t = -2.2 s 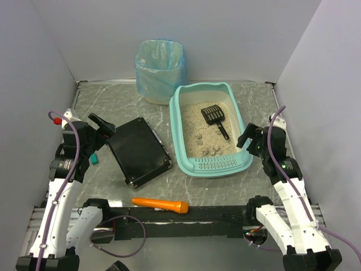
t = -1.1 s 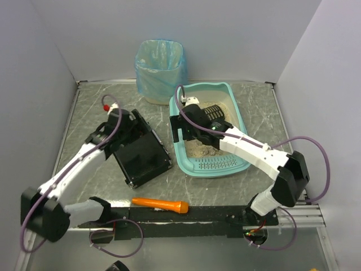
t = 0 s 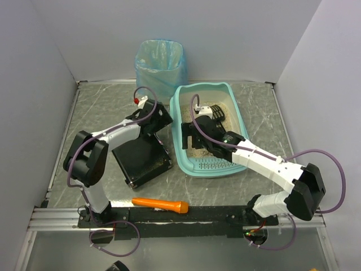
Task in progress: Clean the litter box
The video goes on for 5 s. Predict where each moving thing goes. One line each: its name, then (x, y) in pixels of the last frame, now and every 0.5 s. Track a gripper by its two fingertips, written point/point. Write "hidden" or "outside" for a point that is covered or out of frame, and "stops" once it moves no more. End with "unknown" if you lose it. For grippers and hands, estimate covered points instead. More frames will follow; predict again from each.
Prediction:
black case with metal handle: (139, 152) (139, 152) (138, 153) (137, 154) (124, 158) (101, 168) (98, 170) (95, 171) stops
teal litter box: (209, 130) (209, 130) (209, 130) (209, 130) (209, 130) (209, 130) (209, 130) (209, 130) (209, 130) (214, 127) (219, 123)
black slotted litter scoop: (215, 120) (215, 120) (215, 120) (215, 120) (215, 120) (215, 120) (215, 120) (215, 120) (215, 120) (217, 116) (220, 112)
robot's left gripper: (156, 131)/(170, 122) (153, 130)/(166, 122) (148, 132)/(159, 123) (149, 135)/(153, 132) (148, 134)/(149, 133) (104, 143)/(105, 142) (100, 143)/(104, 141) (111, 121)/(130, 110) (144, 139)/(161, 131) (138, 133)/(156, 124) (128, 89)/(144, 78)
robot's right gripper: (183, 140)/(203, 138) (183, 138)/(203, 136) (185, 138)/(205, 135) (183, 136)/(203, 132) (189, 135)/(209, 132) (191, 134)/(211, 131) (191, 134)/(211, 131) (190, 136)/(209, 131) (178, 152)/(196, 143) (178, 150)/(194, 146) (192, 147)/(209, 147)

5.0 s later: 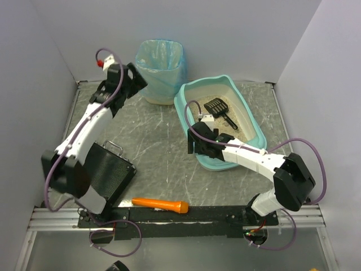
teal litter box: (219, 123) (219, 123) (219, 123) (219, 123) (219, 123) (219, 123) (217, 127) (212, 144) stops
trash bin with blue liner: (161, 72) (160, 72) (158, 72) (144, 86) (146, 105) (149, 119) (144, 112) (145, 108) stops
black slotted litter scoop: (220, 112) (220, 112) (220, 112) (220, 112) (220, 112) (220, 112) (219, 116) (216, 132) stops
grey litter clumps: hidden hidden (209, 134) (209, 134) hidden hidden hidden hidden hidden (200, 152) (200, 152)
robot's left gripper: (127, 92)/(143, 81) (130, 65)/(144, 58) (133, 65)/(133, 65) (117, 79)/(117, 79) (125, 114)/(125, 114) (120, 117)/(120, 117) (116, 112)/(116, 112) (117, 108)/(117, 108) (113, 112)/(131, 101) (102, 106)/(120, 96) (110, 109)/(128, 100)
robot's right gripper: (192, 147)/(209, 147) (202, 139)/(222, 140) (219, 144)/(240, 147) (223, 148)/(244, 150) (208, 151)/(227, 145) (198, 156)/(214, 148) (189, 164)/(203, 157) (178, 176)/(194, 171) (207, 143)/(226, 139) (214, 139)/(227, 133) (218, 146)/(229, 142)

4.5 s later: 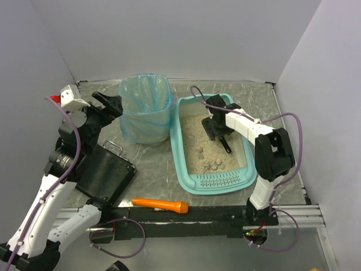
black slotted litter scoop: (216, 132) (215, 132) (213, 132) (210, 132) (210, 131) (213, 129) (212, 131) (206, 131) (201, 130) (201, 133) (202, 137)
robot's left gripper: (102, 106)/(120, 96) (110, 109)/(128, 100) (110, 110)/(128, 101) (118, 109)/(136, 102) (147, 112)/(163, 113) (190, 119)/(207, 119) (201, 115)/(211, 113) (211, 112)/(211, 112) (211, 112)/(211, 112) (207, 116)/(207, 116) (204, 117)/(210, 113)
robot's right gripper: (214, 139)/(228, 134) (219, 146)/(228, 143) (220, 139)/(224, 138) (217, 138)/(221, 138) (213, 143)/(217, 143) (215, 144)/(218, 145) (212, 142)/(215, 144) (211, 144)/(215, 147) (200, 146)/(210, 146) (201, 143)/(209, 144) (204, 148)/(204, 148)

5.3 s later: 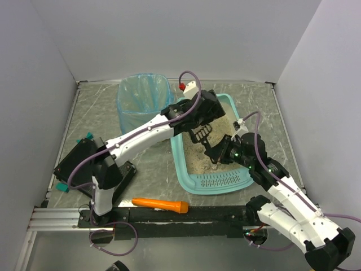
black slotted litter scoop: (202, 139) (206, 127) (198, 144) (198, 146) (198, 143) (198, 137) (198, 133) (200, 132) (205, 134) (227, 141) (230, 147)
robot's left gripper: (203, 120)/(222, 111) (173, 131)/(192, 129) (173, 131)/(189, 132) (180, 136)/(186, 137) (179, 136)/(179, 136) (180, 129)/(180, 129) (180, 127)/(180, 127) (181, 125)/(181, 125) (182, 127)/(183, 127) (169, 133)/(186, 132) (166, 147)/(185, 147)
robot's right gripper: (206, 151)/(208, 151) (214, 146)/(215, 146) (210, 162)/(211, 162) (211, 164)/(211, 164) (212, 151)/(219, 152) (216, 144)/(222, 151) (218, 141)/(220, 147) (219, 138)/(220, 142) (220, 139)/(220, 140) (239, 144)/(241, 145) (235, 143)/(238, 144)

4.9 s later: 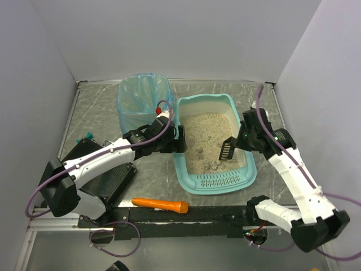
black slotted litter scoop: (230, 147) (229, 147) (218, 146) (205, 143) (197, 135) (196, 132) (195, 129) (198, 130) (204, 133) (212, 130) (216, 128)
grey litter clumps: (200, 152) (200, 152) (199, 152) (190, 144) (188, 135) (187, 131) (186, 128) (189, 128) (195, 131) (203, 124) (206, 122)
robot's left gripper: (167, 147)/(186, 147) (170, 150)/(189, 150) (173, 155)/(189, 154) (175, 157)/(187, 155) stops
robot's right gripper: (236, 144)/(239, 144) (233, 144)/(235, 145) (224, 145)/(226, 146) (214, 146)/(215, 147) (202, 139)/(203, 141) (201, 136)/(202, 137) (203, 134)/(204, 136) (201, 133)/(203, 135) (213, 141)/(214, 142) (221, 137)/(222, 139) (225, 142)/(226, 143)

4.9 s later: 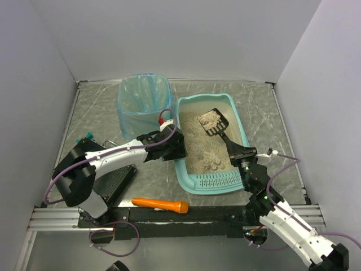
black slotted litter scoop: (217, 128) (215, 130) (219, 129) (220, 131) (221, 133) (222, 133) (221, 131) (219, 130) (218, 126) (206, 105) (170, 94)
grey litter clumps: (206, 121) (205, 124) (209, 125) (211, 127) (212, 129) (213, 130) (212, 127) (209, 125) (208, 123) (194, 103) (158, 97)
robot's left gripper: (175, 157)/(187, 155) (175, 157)/(187, 155) (175, 157)/(187, 155) (173, 158)/(185, 156) (172, 158)/(185, 157) (171, 155)/(184, 155) (171, 155)/(184, 154) (168, 151)/(186, 150) (168, 145)/(187, 143) (150, 153)/(168, 150) (140, 156)/(158, 151)
robot's right gripper: (226, 140)/(227, 141) (225, 142)/(226, 143) (229, 141)/(229, 143) (230, 143)/(230, 144) (230, 144)/(230, 146) (233, 145)/(234, 147) (229, 140)/(230, 141) (229, 141)/(230, 142) (235, 138)/(236, 139) (222, 118)/(223, 120) (182, 88)/(184, 90)

